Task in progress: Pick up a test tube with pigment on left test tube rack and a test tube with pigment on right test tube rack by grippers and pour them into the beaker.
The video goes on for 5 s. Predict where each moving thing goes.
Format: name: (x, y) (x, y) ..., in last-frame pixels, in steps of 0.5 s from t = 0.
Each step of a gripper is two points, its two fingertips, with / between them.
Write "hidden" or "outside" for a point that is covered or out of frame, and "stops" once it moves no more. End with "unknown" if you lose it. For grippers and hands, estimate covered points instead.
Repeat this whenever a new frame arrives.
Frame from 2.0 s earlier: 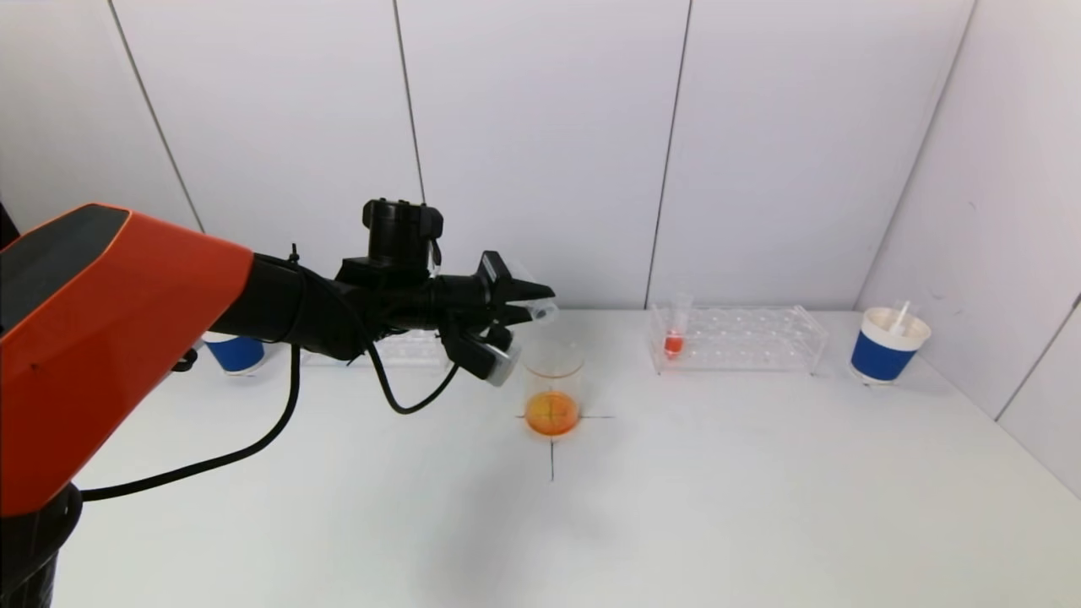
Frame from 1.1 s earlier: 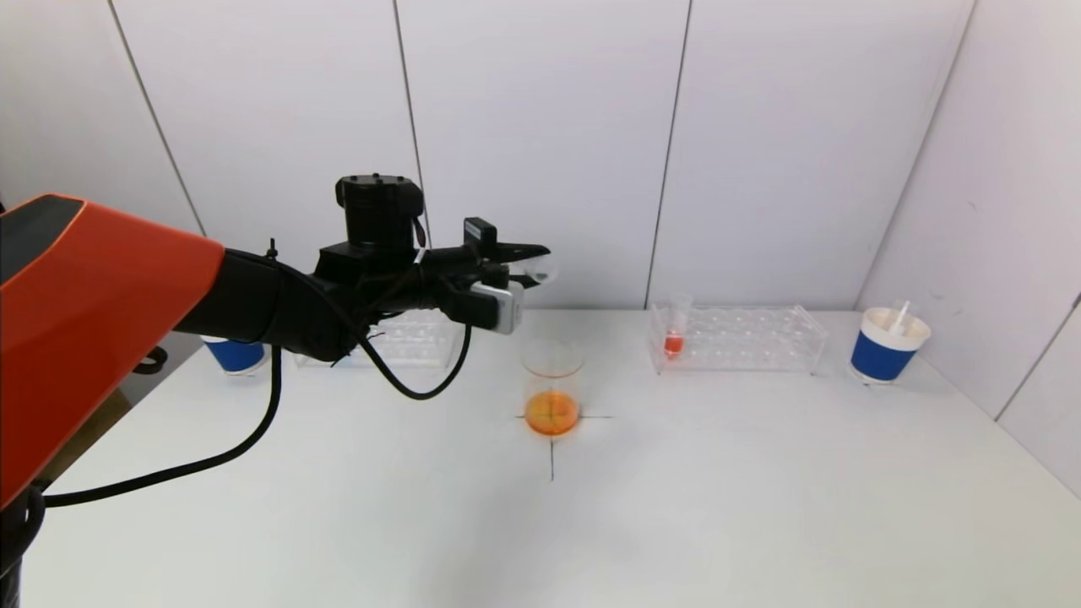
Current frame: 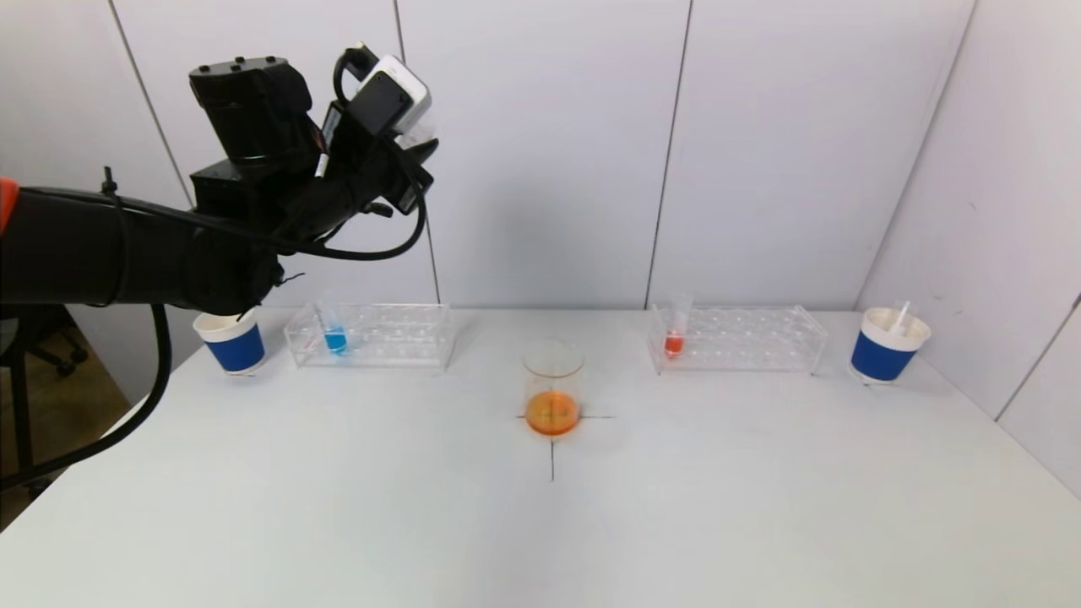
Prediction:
clear emptied test tube: (397, 159) (279, 135) (222, 153) (181, 181) (171, 206) (178, 229) (190, 256) (204, 280) (213, 298) (219, 312) (221, 318)
robot's left gripper: (408, 112)/(424, 126) (272, 60)/(295, 68) (175, 86)/(200, 89) (148, 136)/(172, 136) (135, 161)/(158, 159) (154, 192)/(175, 190) (163, 217)/(183, 215) (182, 239)/(201, 237) (189, 258)/(207, 256) (199, 271)/(216, 269) (199, 278)/(216, 276)

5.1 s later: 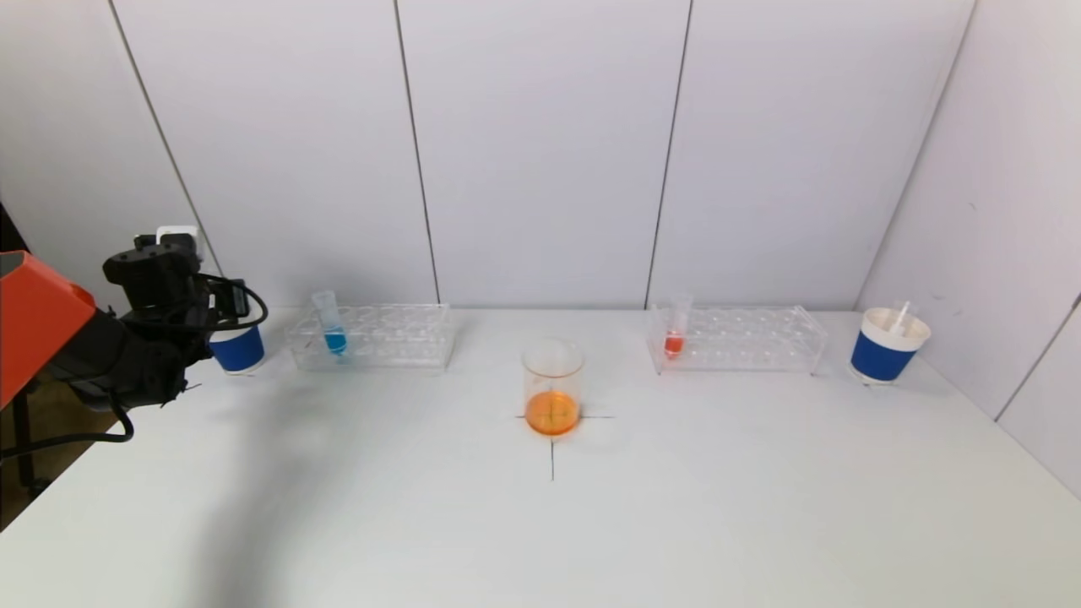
robot's left gripper: (198, 278)/(215, 276) (196, 279)/(213, 277) (184, 282)/(226, 277) (166, 283)/(242, 274) (172, 269)/(251, 262) (172, 248)/(262, 244) (90, 254)/(208, 250) outside/(100, 321) outside/(15, 460) outside/(9, 604) outside

